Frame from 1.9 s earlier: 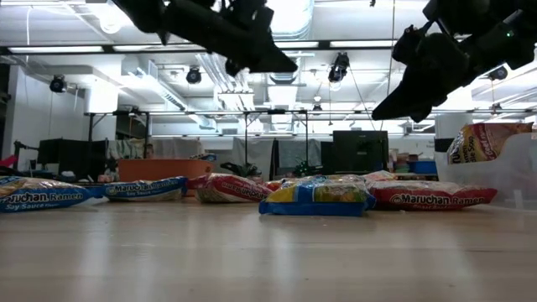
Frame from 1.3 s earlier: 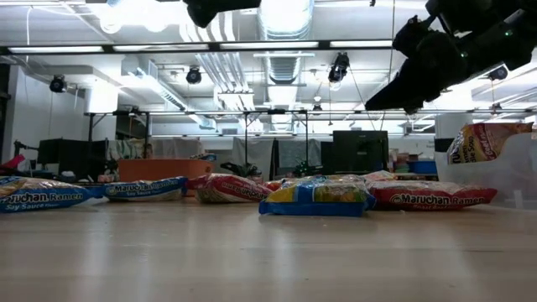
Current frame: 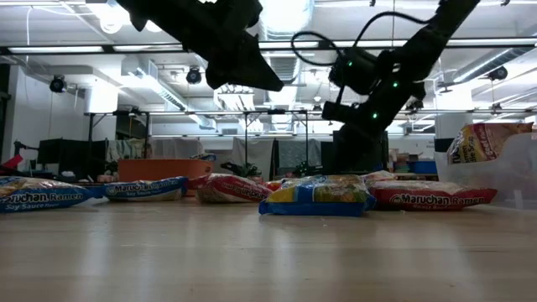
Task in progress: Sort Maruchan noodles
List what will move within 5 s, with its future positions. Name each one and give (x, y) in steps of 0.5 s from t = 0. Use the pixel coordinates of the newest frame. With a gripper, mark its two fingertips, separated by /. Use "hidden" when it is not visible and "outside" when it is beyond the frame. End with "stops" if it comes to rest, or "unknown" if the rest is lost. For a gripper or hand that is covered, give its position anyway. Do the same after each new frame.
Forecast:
red ramen packet: (221, 185) (221, 185) (222, 185) (232, 185) (249, 186) (265, 187) (272, 188) (277, 188) stops
robot's left gripper: (279, 87)/(279, 87) (281, 134)/(283, 133) (279, 173)/(296, 163) (283, 185)/(302, 173) (288, 187)/(306, 176) (296, 191)/(313, 181) (302, 186)/(307, 184) (312, 154)/(312, 154) (322, 116)/(322, 116) (316, 137)/(316, 137) (318, 172)/(318, 172)
robot's right gripper: (328, 176)/(329, 176) (337, 199)/(337, 198) (336, 196)/(337, 195) (336, 196)/(336, 195) (335, 196)/(335, 195) (333, 192)/(333, 192) (332, 155)/(333, 155) (354, 110)/(355, 111) (364, 101)/(365, 103) (356, 128)/(357, 129) (350, 135)/(351, 136)

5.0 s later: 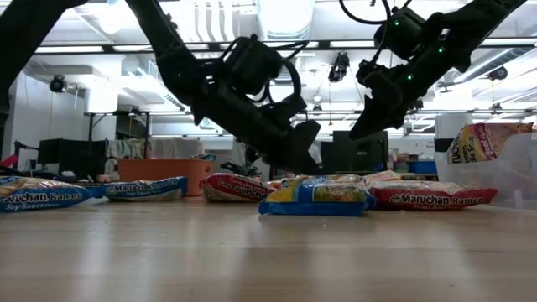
orange chicken ramen packet: (309, 185) (309, 185) (309, 185) (309, 185) (309, 185) (309, 185) (308, 183) (311, 163) (317, 133) (323, 103) (325, 97)
red ramen packet: (237, 188) (225, 188) stops
robot's left gripper: (318, 172)/(318, 172) (272, 187)/(272, 187) (280, 172)/(280, 172) (275, 181)/(275, 181) (272, 191)/(272, 191) (273, 197)/(273, 197) (275, 197)/(275, 197) (273, 189)/(273, 189) (274, 108)/(274, 108) (279, 76)/(281, 69) (293, 89)/(297, 67)
robot's right gripper: (350, 135)/(351, 136) (350, 134)/(352, 135) (341, 125)/(346, 130) (318, 154)/(332, 160) (316, 164)/(330, 174) (315, 174)/(329, 188) (299, 173)/(309, 189) (301, 172)/(304, 178) (307, 128)/(308, 131) (332, 90)/(331, 92) (330, 87)/(329, 87)

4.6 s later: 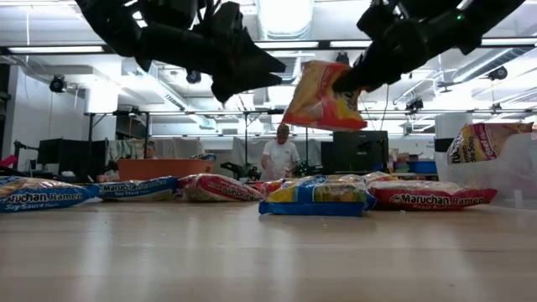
orange chicken ramen packet: (324, 97) (326, 97) (328, 97) (330, 97) (327, 93) (322, 96) (320, 99) (318, 100) (314, 87) (305, 51) (217, 36)
robot's left gripper: (280, 79)/(283, 68) (297, 89)/(301, 67) (307, 96)/(310, 78) (308, 94)/(309, 81) (306, 99)/(308, 77) (309, 91)/(309, 71) (308, 90)/(309, 80) (308, 89)/(309, 80) (306, 85)/(306, 80) (293, 42)/(292, 37) (269, 19)/(268, 14)
robot's right gripper: (334, 86)/(333, 87) (330, 86)/(329, 87) (329, 85)/(328, 86) (329, 85)/(328, 85) (327, 74)/(325, 74) (316, 83)/(315, 82) (319, 79)/(318, 80) (326, 71)/(323, 77) (345, 36)/(340, 47) (364, 48)/(359, 58) (368, 72)/(364, 79)

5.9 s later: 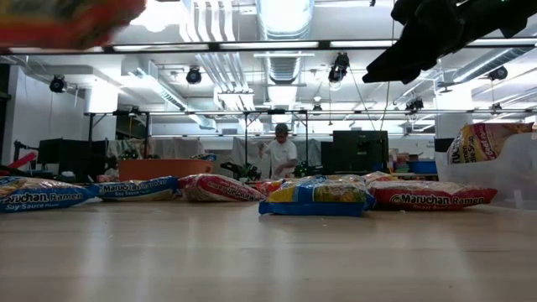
orange chicken ramen packet: (59, 10) (50, 139) (99, 193) (188, 196) (221, 196) (221, 196) (221, 196) (217, 195) (211, 191) stops
robot's left gripper: outside outside (29, 116)/(20, 117) (167, 174)/(164, 177) (199, 135)/(197, 137) (167, 120)/(164, 118) (160, 152)/(156, 151) (165, 184)/(161, 184) (152, 211)/(150, 211) (154, 213)/(151, 214) (157, 213)/(155, 214)
robot's right gripper: (367, 69)/(364, 78) (358, 83)/(355, 91) (351, 90)/(348, 96) (349, 85)/(346, 92) (346, 86)/(347, 97) (330, 68)/(333, 86) (295, 89)/(300, 112) (268, 118)/(276, 140) (256, 127)/(270, 156) (237, 141)/(256, 172) (224, 153)/(244, 186)

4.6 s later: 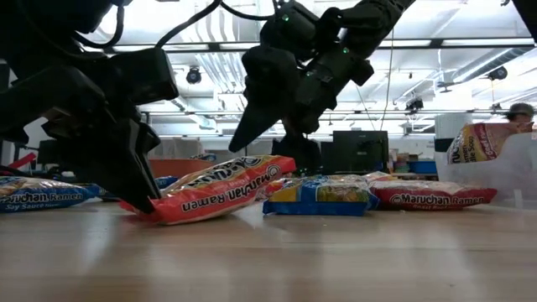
orange chicken ramen packet: (211, 190) (210, 190) (222, 167) (235, 144) (250, 123) (274, 109) (294, 97) (294, 98) (294, 96) (289, 81) (278, 47)
robot's left gripper: (155, 212)/(153, 213) (157, 213)/(155, 214) (159, 212)/(157, 213) (165, 165)/(163, 164) (188, 18)/(186, 14) (214, 5)/outside (262, 56)/(270, 36) (280, 90)/(288, 73) (283, 86)/(286, 78) (284, 83)/(286, 80) (282, 54)/(282, 51)
robot's right gripper: (236, 142)/(256, 174) (216, 151)/(235, 187) (211, 157)/(222, 177) (221, 138)/(224, 146) (268, 93)/(268, 97) (302, 66)/(300, 69) (306, 78)/(304, 80) (306, 79)/(304, 81) (306, 79)/(304, 82) (313, 61)/(306, 71) (340, 14)/(329, 31)

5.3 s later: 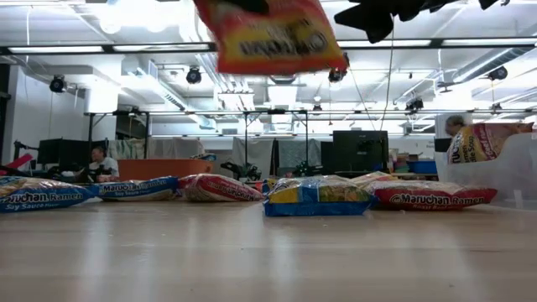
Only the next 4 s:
orange chicken ramen packet: (273, 29) (127, 2) (8, 12) hidden hidden hidden hidden hidden hidden
robot's left gripper: (261, 14)/(260, 10) outside outside outside outside outside outside outside (190, 4)/outside
robot's right gripper: outside/(336, 18) (346, 4)/(335, 22) (346, 4)/(334, 23) (335, 15)/(325, 33) stops

